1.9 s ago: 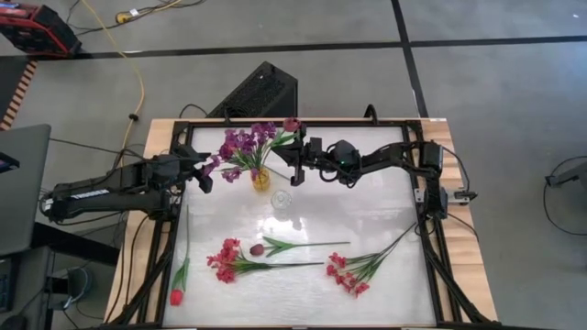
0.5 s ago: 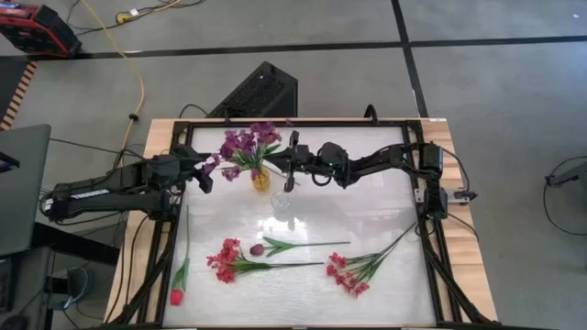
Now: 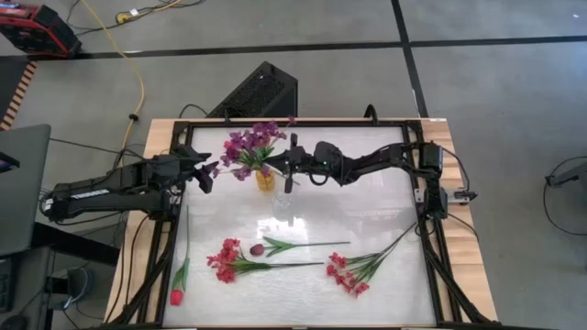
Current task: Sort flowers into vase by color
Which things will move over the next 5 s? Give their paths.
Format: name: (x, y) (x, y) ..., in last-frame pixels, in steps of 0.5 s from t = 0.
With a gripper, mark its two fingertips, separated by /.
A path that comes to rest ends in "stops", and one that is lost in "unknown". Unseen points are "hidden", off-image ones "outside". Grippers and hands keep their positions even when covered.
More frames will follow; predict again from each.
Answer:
dark mauve tulip: (293, 246) (293, 246) (293, 246) (293, 246) (293, 246) (293, 246) (293, 246) (288, 245) (261, 226) (254, 202) (276, 151)
robot's left gripper: (212, 155)/(219, 162) (212, 155)/(219, 162) (212, 155)/(219, 162) (216, 158)/(223, 165) (236, 178)/(238, 188) (239, 188)/(239, 198) (239, 189)/(239, 199) (240, 190)/(240, 200) (241, 191)/(241, 201) stops
robot's right gripper: (263, 160)/(263, 160) (264, 162)/(264, 160) (272, 168)/(273, 159) (299, 208)/(297, 195) (297, 245)/(297, 233) (296, 246)/(297, 236) (299, 248)/(300, 239) (297, 246)/(297, 245) (262, 226)/(262, 226) (255, 195)/(255, 194) (287, 136)/(287, 136)

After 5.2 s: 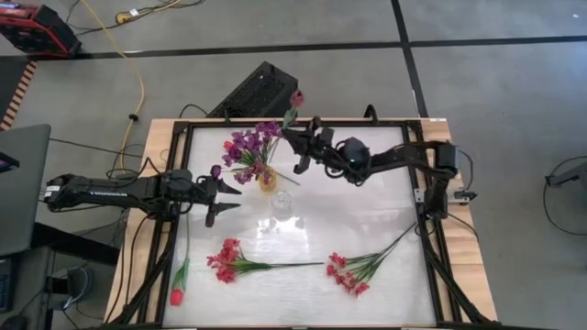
yellow glass vase: (267, 179) (266, 179) (264, 180) (255, 184) (246, 188) (239, 191) (240, 189) stops
purple flower bunch: (254, 151) (253, 151) (249, 151) (241, 156) (233, 162) (227, 166) (230, 164) stops
dark mauve tulip: (259, 159) (258, 159) (254, 159) (245, 165) (236, 170) (229, 174) (231, 172) stops
dark mauve tulip: (284, 131) (277, 134) (274, 140) (276, 148) (278, 157) (282, 164) (290, 169) (299, 175) (304, 178) stops
robot's left gripper: (241, 194)/(240, 204) (242, 194)/(241, 204) (242, 194)/(242, 204) (242, 194)/(241, 205) (233, 197)/(233, 206) (211, 190)/(214, 198) (226, 192)/(228, 202) (224, 187)/(227, 197) (219, 179)/(222, 188) (219, 180)/(222, 189) (219, 168)/(222, 179)
robot's right gripper: (281, 130)/(281, 130) (275, 132)/(275, 132) (269, 141)/(270, 141) (266, 145)/(266, 145) (267, 152)/(267, 152) (285, 167)/(285, 167) (302, 178)/(302, 178) (301, 180)/(301, 180) stops

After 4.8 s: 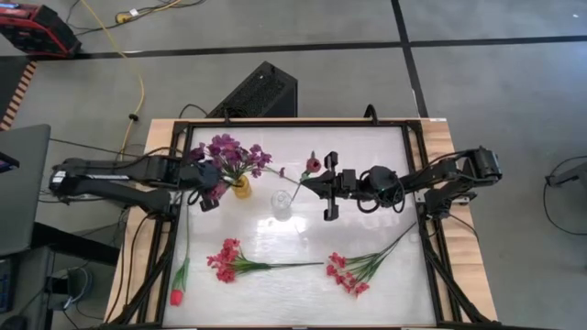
dark mauve tulip: (304, 179) (304, 180) (303, 181) (302, 185) (293, 198) (275, 195) (271, 191) (269, 194) (267, 196) (261, 186) (255, 178)
robot's left gripper: (218, 174)/(221, 184) (211, 166)/(214, 177) (188, 155)/(194, 164) (164, 135)/(173, 142) (171, 142)/(181, 146) (170, 133)/(180, 137) (156, 121)/(165, 123) (161, 110)/(172, 112) (177, 106)/(185, 107) (183, 113)/(188, 115) (185, 115)/(186, 115)
robot's right gripper: (300, 182)/(300, 182) (300, 183)/(300, 183) (299, 185)/(299, 185) (298, 187)/(298, 187) (282, 203)/(282, 202) (269, 195)/(269, 195) (265, 192)/(265, 192) (261, 204)/(260, 204) (260, 202)/(260, 202) (253, 187)/(253, 187) (253, 176)/(253, 176)

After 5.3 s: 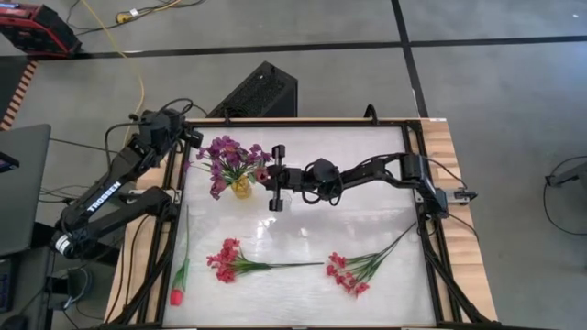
yellow glass vase: (241, 186) (241, 186) (234, 180) (230, 175) stops
purple flower bunch: (233, 163) (233, 163) (225, 157) (220, 153) stops
dark mauve tulip: (234, 169) (234, 169) (226, 162) stops
dark mauve tulip: (253, 178) (252, 177) (243, 172) (233, 166) (228, 159) (229, 154) (228, 152) (221, 158) (230, 155) (227, 152) (235, 180)
robot's left gripper: (185, 117)/(185, 117) (185, 117)/(185, 117) (185, 117)/(185, 117) (186, 119)/(186, 119) (191, 121)/(191, 121) (207, 128)/(207, 128) (218, 138)/(218, 138) (220, 141)/(220, 141) stops
robot's right gripper: (249, 174)/(249, 174) (248, 173)/(248, 172) (240, 173)/(240, 173) (237, 164)/(237, 164) (230, 156)/(230, 156) (232, 151)/(232, 150) (231, 153)/(231, 153) (228, 157)/(228, 157) (231, 150)/(231, 150) (230, 150)/(230, 150) (224, 148)/(224, 148)

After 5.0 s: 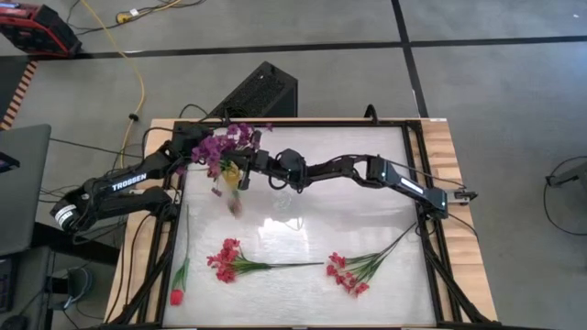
dark mauve tulip: (235, 180) (240, 222) (241, 230) (241, 230) (241, 230) (241, 230) (241, 229) (237, 221) (234, 216) (237, 205) (251, 156)
robot's right gripper: (224, 148)/(224, 148) (219, 154)/(220, 152) (242, 158)/(242, 151) (257, 212)/(251, 198) (245, 229)/(238, 217) (247, 221)/(239, 211) (249, 219)/(244, 213) (246, 216)/(245, 215) (239, 207)/(239, 207) (239, 200)/(239, 200) (274, 151)/(274, 151)

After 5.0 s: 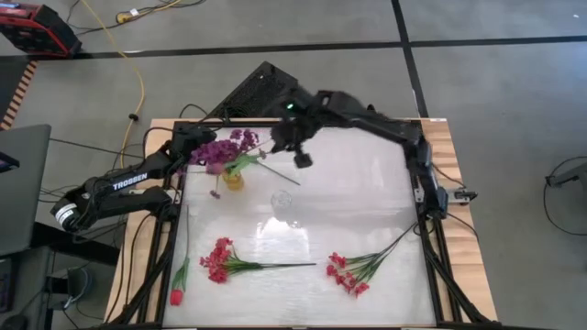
dark mauve tulip: (251, 156) (257, 154) (262, 152) (258, 150) (251, 149) (246, 146) (255, 130) (297, 127) (333, 145) (331, 153) (329, 162)
robot's right gripper: (274, 151)/(274, 151) (297, 144)/(297, 144) (262, 157)/(262, 157) (241, 152)/(241, 151) (239, 153)/(239, 153) (240, 151)/(240, 151) (247, 137)/(247, 137) (296, 118)/(296, 118) (336, 156)/(338, 156) (338, 168)/(345, 164) (344, 186)/(353, 180)

